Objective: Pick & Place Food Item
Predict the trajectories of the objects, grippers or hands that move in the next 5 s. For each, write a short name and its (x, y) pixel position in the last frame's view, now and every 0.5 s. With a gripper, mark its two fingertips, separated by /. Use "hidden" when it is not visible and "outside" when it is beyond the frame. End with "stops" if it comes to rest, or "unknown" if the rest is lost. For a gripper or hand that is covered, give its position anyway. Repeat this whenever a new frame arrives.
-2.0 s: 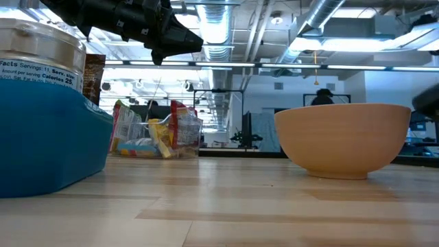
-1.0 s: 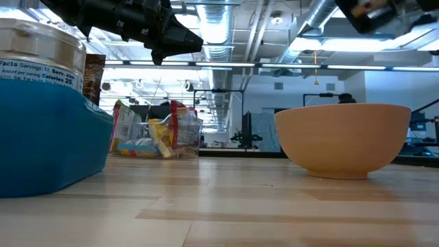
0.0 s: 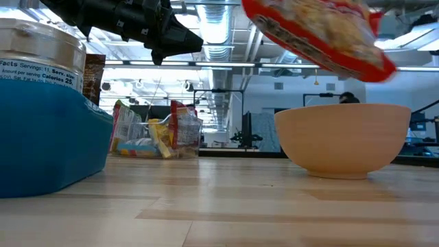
red and yellow ramen packet: (320, 26) (305, 35) (290, 45) (278, 49) (268, 52) (258, 55) (256, 54) stops
robot's left gripper: (200, 48)/(201, 43) (200, 47)/(202, 42) (203, 35)/(204, 30) (203, 35)/(204, 30) (203, 35)/(204, 30) (201, 44)/(203, 36) (207, 52)/(209, 38) (215, 54)/(219, 39) (216, 49)/(219, 34) (216, 51)/(219, 37) (216, 48)/(218, 41)
robot's right gripper: outside outside (267, 8)/(267, 8) (267, 40)/(267, 40) (263, 26)/(263, 26) (253, 29)/(253, 29) (251, 23)/(251, 23) (250, 22)/(250, 22) stops

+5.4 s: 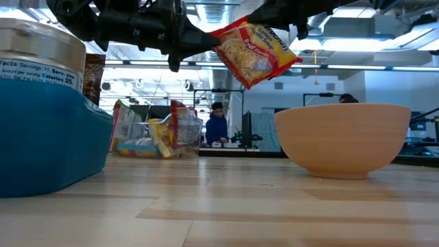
red and yellow ramen packet: (254, 53) (252, 55) (246, 64) (237, 66) (212, 51) (185, 47) (165, 68) (156, 87) (155, 100) (150, 110) (154, 119)
robot's left gripper: (217, 45)/(217, 44) (217, 46)/(217, 46) (217, 46)/(217, 46) (214, 44)/(214, 43) (194, 31)/(194, 31) (169, 26)/(169, 26) (154, 44)/(154, 44) (146, 61)/(147, 61) (148, 75)/(149, 75) (143, 81)/(143, 81) (145, 94)/(145, 94)
robot's right gripper: (249, 20)/(249, 21) (248, 20)/(250, 22) (248, 16)/(256, 26) (273, 20)/(279, 30) (287, 32)/(290, 40) (288, 38)/(289, 44) (290, 36)/(291, 41) (290, 36)/(291, 41) (291, 36)/(291, 41) (291, 36)/(291, 41) (293, 33)/(293, 39)

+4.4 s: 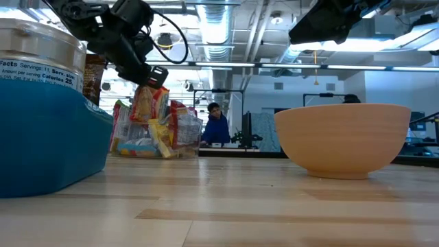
red and yellow ramen packet: (150, 108) (152, 119) (159, 122) stops
robot's left gripper: (142, 80)/(142, 80) (144, 92)/(144, 92) (152, 99)/(153, 99) (152, 100)/(158, 102) (154, 91)/(163, 91) (163, 72)/(170, 69) (182, 58)/(183, 54) (185, 52)/(185, 52) (189, 19)/(189, 18) outside outside
robot's right gripper: (291, 36)/(291, 41) (292, 34)/(292, 40) (293, 34)/(294, 40) (293, 34)/(294, 40) (293, 34)/(294, 40) (293, 34)/(293, 40) (293, 36)/(292, 40) (281, 56)/(280, 56) (268, 27)/(268, 27) (283, 9)/(282, 10) outside

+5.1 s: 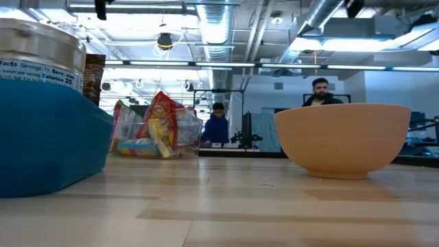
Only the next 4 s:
robot's left gripper: outside outside outside outside (120, 26)/(120, 25) (125, 51)/(125, 50) (129, 63)/(129, 62) stops
robot's right gripper: outside outside outside (359, 1)/(358, 1) (347, 33)/(346, 33) (342, 62)/(341, 63) stops

